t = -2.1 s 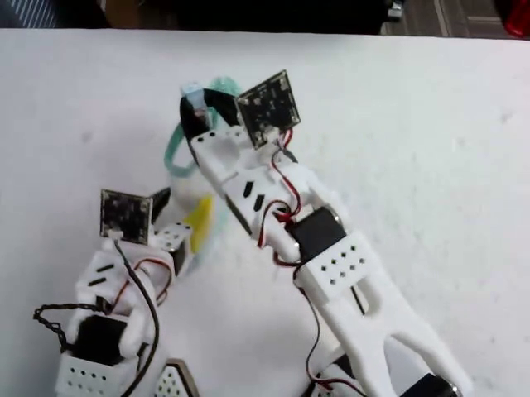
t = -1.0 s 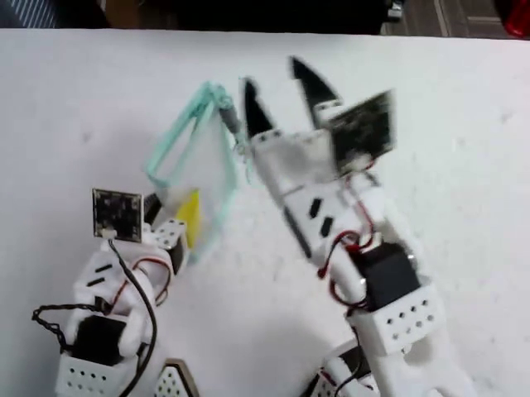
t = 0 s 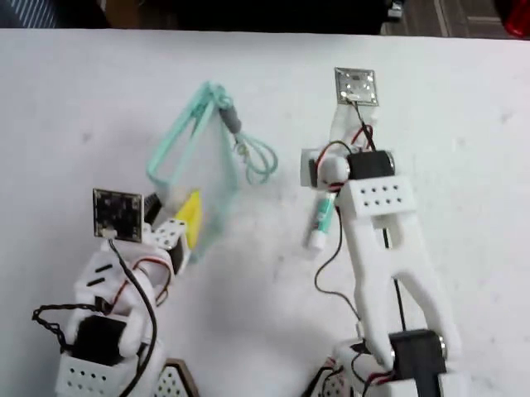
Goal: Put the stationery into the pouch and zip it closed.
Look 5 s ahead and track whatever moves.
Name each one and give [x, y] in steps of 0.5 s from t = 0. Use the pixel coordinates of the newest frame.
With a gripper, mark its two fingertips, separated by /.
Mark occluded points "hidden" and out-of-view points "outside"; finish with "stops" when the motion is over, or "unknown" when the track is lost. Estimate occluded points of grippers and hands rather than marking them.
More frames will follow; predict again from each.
green and white glue stick: [322, 222] [322, 222] [322, 222] [316, 220] [314, 219] [313, 214] [312, 208] [310, 199] [301, 182] [292, 165] [237, 144]
right gripper: [315, 170]/[352, 168] [314, 182]/[350, 180] [308, 207]/[342, 204] [305, 209]/[330, 208] [303, 209]/[324, 209] [303, 204]/[324, 204] [303, 196]/[323, 196] [300, 187]/[321, 186] [288, 170]/[313, 165] [276, 154]/[305, 145] [213, 137]/[242, 115]

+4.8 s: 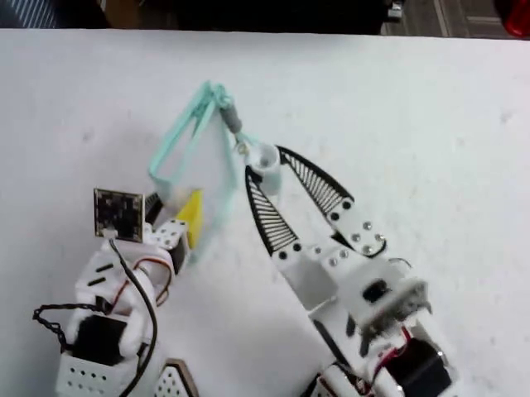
translucent teal zipper pouch: [195, 168] [199, 170] [199, 170] [199, 170] [198, 170] [197, 170] [198, 170] [200, 170] [200, 170] [207, 159] [216, 149]
green and white glue stick: [267, 169] [192, 106] [165, 112] [174, 117] [182, 121] hidden hidden hidden hidden hidden hidden
left gripper: [159, 192]/[200, 189] [166, 191]/[203, 194] [166, 191]/[203, 195] [165, 190]/[203, 196] [164, 190]/[204, 196] [163, 191]/[205, 194] [165, 191]/[210, 195] [167, 191]/[212, 195] [168, 191]/[213, 193] [181, 196]/[222, 204] [191, 200]/[234, 214]
right gripper: [248, 165]/[276, 146] [161, 93]/[191, 70] [134, 103]/[158, 80] [149, 110]/[172, 89] [165, 116]/[191, 95] [184, 116]/[229, 89] [181, 124]/[227, 110] [180, 136]/[221, 127] [184, 136]/[217, 128] [197, 139]/[216, 134] [211, 137]/[221, 134]

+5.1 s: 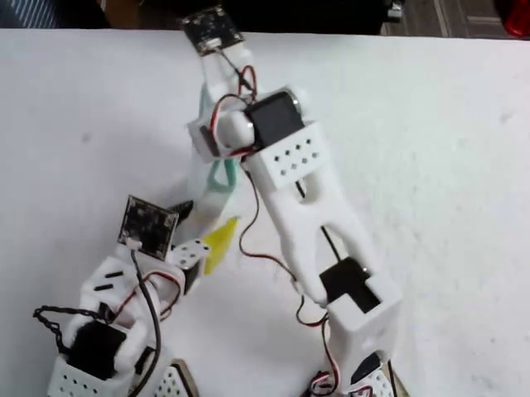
translucent teal zipper pouch: [218, 146] [269, 99] [262, 157] [285, 216] [278, 227] [264, 226] [252, 214] [247, 202] [240, 199] [233, 194] [231, 193]
green and white glue stick: hidden hidden hidden hidden hidden hidden [263, 196] [255, 185] hidden hidden hidden
left gripper: [193, 201]/[238, 217] [194, 199]/[238, 218] [137, 175]/[164, 174] [167, 182]/[194, 185] [189, 191]/[216, 200] [208, 201]/[236, 217] [216, 211]/[246, 231] [204, 208]/[236, 225] [173, 190]/[211, 202] [192, 200]/[229, 215] [206, 212]/[245, 235]
right gripper: [214, 135]/[224, 132] [267, 95]/[277, 93] [263, 157]/[270, 149] [269, 221]/[275, 211] [261, 244]/[265, 233] [250, 258]/[252, 245] [250, 246]/[249, 232] [251, 226]/[250, 209] [245, 223]/[244, 196] [238, 230]/[237, 201] [235, 231]/[235, 201]

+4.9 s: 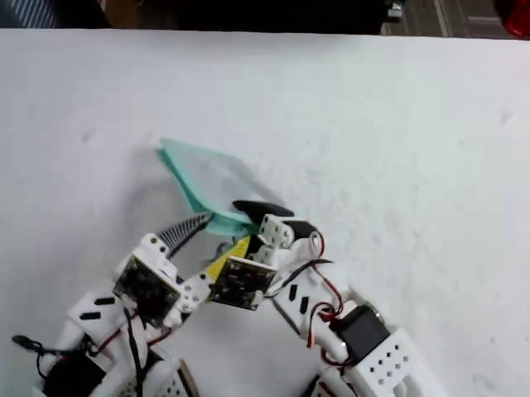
translucent teal zipper pouch: [229, 192] [242, 197] [256, 202] [258, 222] [257, 247] [258, 258] [263, 247] [257, 225] [234, 191] [228, 182] [228, 182]
left gripper: [213, 213]/[250, 236] [180, 208]/[225, 234] [147, 203]/[200, 232] [165, 214]/[212, 257] [195, 229]/[233, 289] [219, 237]/[248, 302] [232, 239]/[246, 295] [230, 221]/[241, 255] [202, 197]/[222, 201] [195, 194]/[216, 190] [195, 194]/[216, 192]
right gripper: [234, 233]/[233, 203] [240, 223]/[242, 193] [246, 214]/[251, 183] [245, 238]/[247, 210] [243, 271]/[239, 245] [242, 286]/[234, 263] [239, 281]/[230, 259] [243, 252]/[243, 208] [265, 210]/[281, 156] [257, 194]/[266, 174] [230, 202]/[254, 172]

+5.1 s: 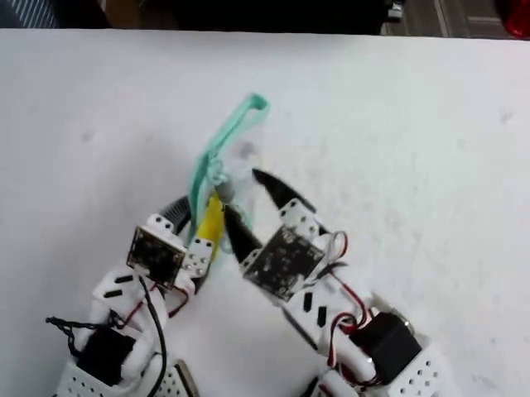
translucent teal zipper pouch: [228, 182] [224, 184] [219, 186] [217, 197] [215, 209] stops
left gripper: [195, 194]/[216, 192] [188, 194]/[210, 193] [188, 197]/[211, 199] [186, 196]/[209, 196] [183, 196]/[206, 193] [177, 199]/[200, 196] [174, 203]/[197, 201] [175, 205]/[195, 204] [175, 206]/[194, 207] [175, 207]/[195, 208] [176, 211]/[196, 211]
right gripper: [224, 204]/[253, 170] [200, 191]/[222, 156] [193, 180]/[207, 159] [202, 174]/[214, 156] [213, 163]/[224, 147] [211, 143]/[220, 129] [223, 123]/[232, 109] [233, 99]/[243, 87] [234, 82]/[243, 72] [253, 79]/[262, 69] [316, 86]/[329, 76]

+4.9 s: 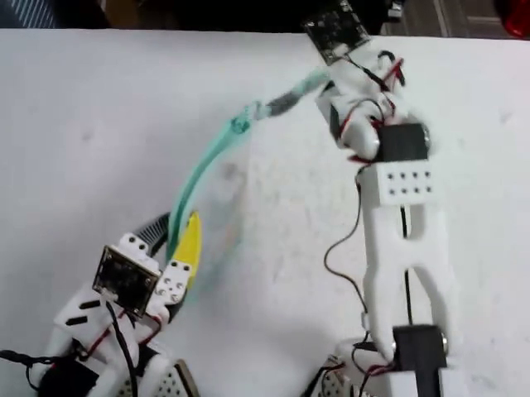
translucent teal zipper pouch: [211, 208] [211, 208] [211, 208] [211, 209] [212, 208] [212, 200] [253, 164] [285, 153] [284, 173] [267, 180] [262, 180]
small white and blue eraser: hidden hidden hidden hidden hidden hidden hidden hidden [237, 175] [218, 179] [213, 179]
green and white glue stick: [221, 215] hidden hidden hidden hidden hidden hidden hidden [284, 164] [267, 173] [262, 173]
left gripper: [176, 211]/[196, 211] [176, 211]/[196, 211] [176, 211]/[196, 211] [177, 212]/[198, 212] [181, 213]/[205, 218] [185, 213]/[232, 240] [142, 195]/[193, 205] [118, 180]/[171, 179] [120, 175]/[173, 172] stops
right gripper: [330, 78]/[338, 69] [263, 120]/[295, 104] [207, 155]/[256, 136] [196, 162]/[232, 151] [201, 165]/[215, 160] [202, 162]/[214, 158] [260, 131]/[271, 128] [317, 125]/[327, 124] [342, 155]/[353, 154] [325, 170]/[341, 169] [318, 171]/[340, 170]

